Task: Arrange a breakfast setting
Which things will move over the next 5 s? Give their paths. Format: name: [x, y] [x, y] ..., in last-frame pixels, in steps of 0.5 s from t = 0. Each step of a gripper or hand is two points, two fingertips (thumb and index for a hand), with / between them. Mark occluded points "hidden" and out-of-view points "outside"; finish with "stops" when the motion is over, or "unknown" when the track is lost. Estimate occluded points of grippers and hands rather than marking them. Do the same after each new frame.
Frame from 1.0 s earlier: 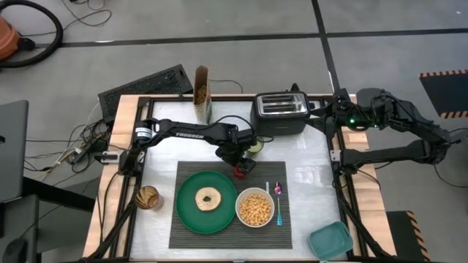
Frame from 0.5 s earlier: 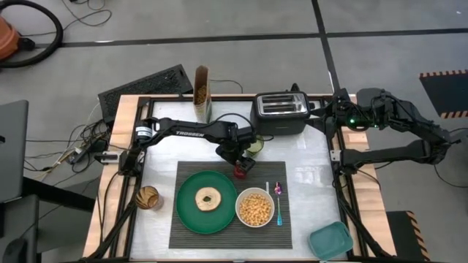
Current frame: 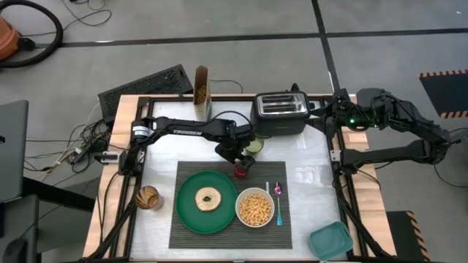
robot's left gripper: [235, 165]/[246, 172] [234, 152]/[244, 159] [193, 93]/[200, 106] [148, 89]/[154, 102] [158, 112]/[160, 125] [178, 131]/[178, 143] [183, 138]/[184, 150] [182, 135]/[185, 147] [184, 141]/[186, 152] stops
robot's right gripper: [304, 121]/[309, 113] [308, 114]/[310, 104] [359, 104]/[354, 85] [386, 113]/[380, 95] [339, 141]/[333, 123] [311, 155]/[305, 138] [304, 158]/[298, 142] [302, 159]/[297, 142] [296, 163]/[291, 148] stops

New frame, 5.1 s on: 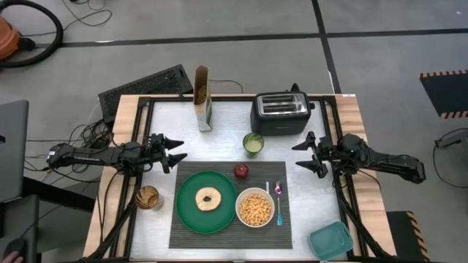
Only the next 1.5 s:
human hand: [2, 262]/[17, 252] [4, 245]/[22, 243] [8, 248]/[23, 245] [9, 248]/[24, 245]

